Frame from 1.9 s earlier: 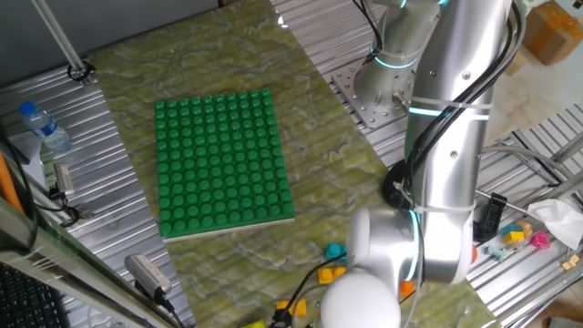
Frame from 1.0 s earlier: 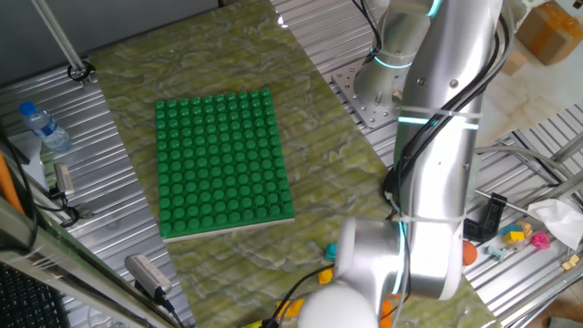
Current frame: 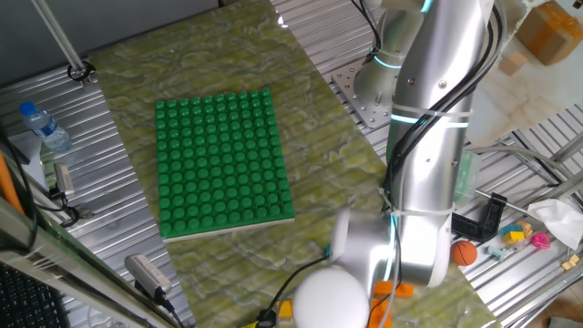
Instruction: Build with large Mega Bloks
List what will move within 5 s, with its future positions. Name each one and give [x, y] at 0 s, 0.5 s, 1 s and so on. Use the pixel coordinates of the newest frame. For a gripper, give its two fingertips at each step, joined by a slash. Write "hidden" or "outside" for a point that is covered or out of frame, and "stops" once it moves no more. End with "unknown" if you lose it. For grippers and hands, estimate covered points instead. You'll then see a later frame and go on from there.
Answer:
white four-stud block: hidden hidden hidden hidden hidden hidden [330, 299] [312, 273] [294, 249] [286, 240] [287, 239]
gripper: outside outside outside outside outside outside [335, 317]/[326, 307] [321, 286]/[312, 278] [297, 257]/[288, 249] [287, 247]/[278, 239] [286, 249]/[279, 240]

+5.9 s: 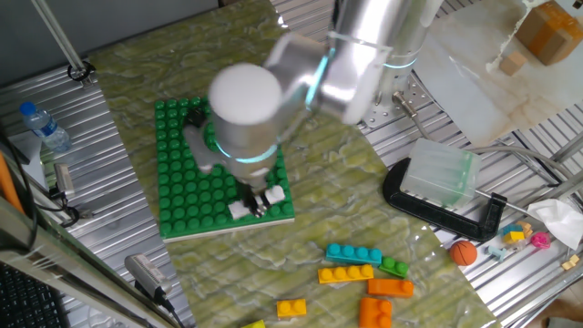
white four-stud block: [257, 202] [246, 196] stops
gripper: [253, 208]/[248, 199] [240, 201]/[236, 191] [238, 203]/[236, 193] [237, 209]/[235, 198] [240, 206]/[238, 196] stops

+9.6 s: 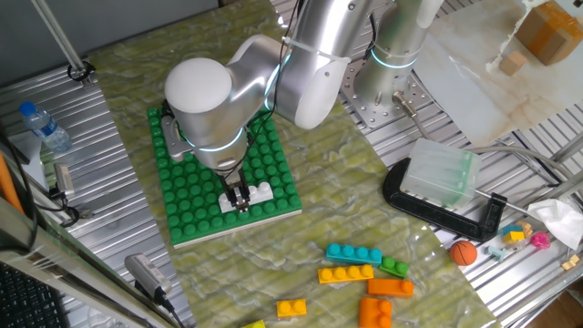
gripper: [243, 206]/[238, 193] [251, 194]/[250, 192] [247, 196]/[247, 196] [247, 201]/[247, 201] [245, 202]/[245, 202] [245, 200]/[245, 200] [244, 200]/[244, 200] [242, 196]/[242, 196] [239, 196]/[239, 196] [238, 199]/[238, 199] [236, 200]/[236, 200]

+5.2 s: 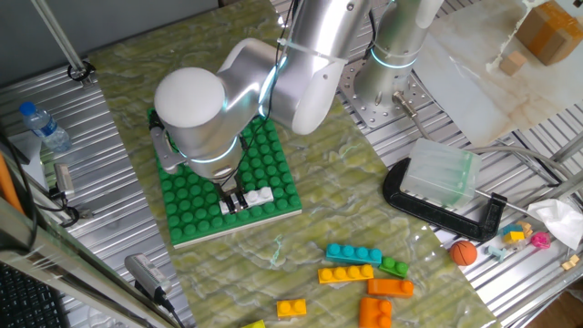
gripper: [236, 202]/[236, 202] [238, 201]/[238, 201] [248, 200]/[248, 200] [257, 193]/[257, 193] [258, 197]/[258, 197] [257, 195]/[257, 195] [255, 197]/[255, 197] [254, 197]/[254, 197] [249, 196]/[249, 196] [242, 201]/[242, 201] [239, 201]/[239, 201]

